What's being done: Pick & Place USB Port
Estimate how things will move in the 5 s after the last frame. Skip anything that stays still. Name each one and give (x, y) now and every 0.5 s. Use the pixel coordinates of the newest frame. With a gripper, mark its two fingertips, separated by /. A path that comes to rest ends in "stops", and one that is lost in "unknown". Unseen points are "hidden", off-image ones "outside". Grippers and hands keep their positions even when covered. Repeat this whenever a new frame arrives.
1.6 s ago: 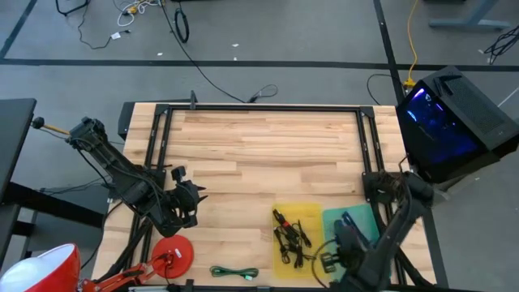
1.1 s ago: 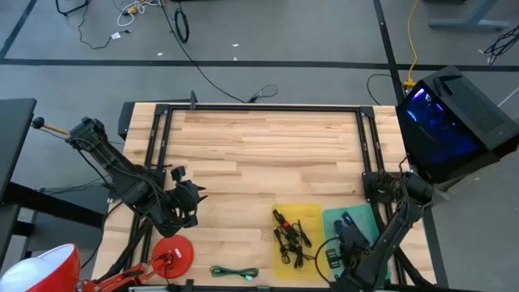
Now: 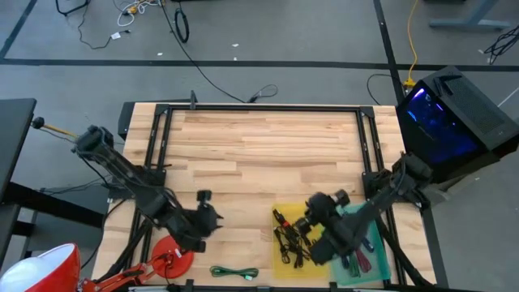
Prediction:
green coiled USB cable: (234, 273) (234, 273) (234, 273) (234, 273) (234, 273) (235, 268) (242, 251) (247, 221) (254, 207) (253, 208) (263, 208)
robot's left gripper: (222, 218)/(222, 225) (226, 243)/(225, 250) (227, 260)/(226, 267) (226, 266)/(224, 272) (228, 269)/(228, 275) (229, 267)/(229, 268) (235, 253)/(235, 253) (241, 219)/(241, 219) (251, 209)/(251, 210) stops
robot's right gripper: (307, 203)/(314, 198) (295, 201)/(301, 195) (295, 206)/(301, 200) (295, 206)/(301, 200) (294, 207)/(300, 201) (293, 207)/(299, 201) (292, 208)/(297, 202) (269, 219)/(274, 212) (257, 220)/(261, 211) (254, 208)/(259, 200) (248, 201)/(249, 200)

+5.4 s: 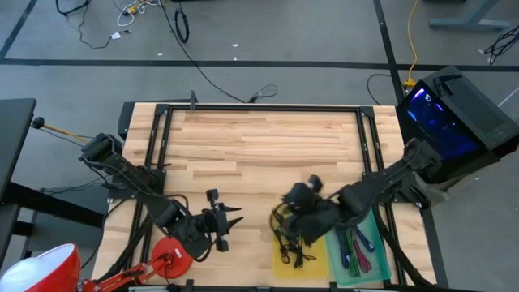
green coiled USB cable: (294, 207) (330, 224) (354, 234) stops
robot's left gripper: (242, 209)/(244, 217) (227, 210)/(228, 215) (223, 212)/(224, 218) (222, 214)/(224, 220) (221, 216)/(223, 222) (222, 215)/(223, 220) (224, 207)/(226, 213) (234, 177)/(237, 182) (246, 150)/(249, 155) (246, 146)/(249, 151) (217, 142)/(219, 146)
robot's right gripper: (280, 200)/(280, 199) (340, 227)/(341, 226) (362, 241)/(363, 240) (358, 245)/(359, 245) (359, 241)/(363, 239) (333, 231)/(342, 224) (290, 213)/(297, 201) (270, 183)/(278, 172) (253, 147)/(257, 139) (253, 142)/(258, 134) (276, 146)/(279, 138)

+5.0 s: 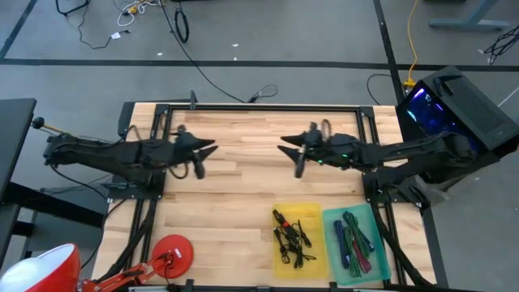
robot's left gripper: (217, 142)/(219, 146) (200, 148)/(202, 152) (198, 151)/(200, 155) (198, 149)/(200, 153) (198, 149)/(200, 153) (197, 146)/(199, 149) (203, 176)/(202, 181) (203, 171)/(202, 176) stops
robot's right gripper: (276, 146)/(279, 138) (306, 156)/(309, 149) (319, 163)/(322, 156) (330, 151)/(332, 144) stops

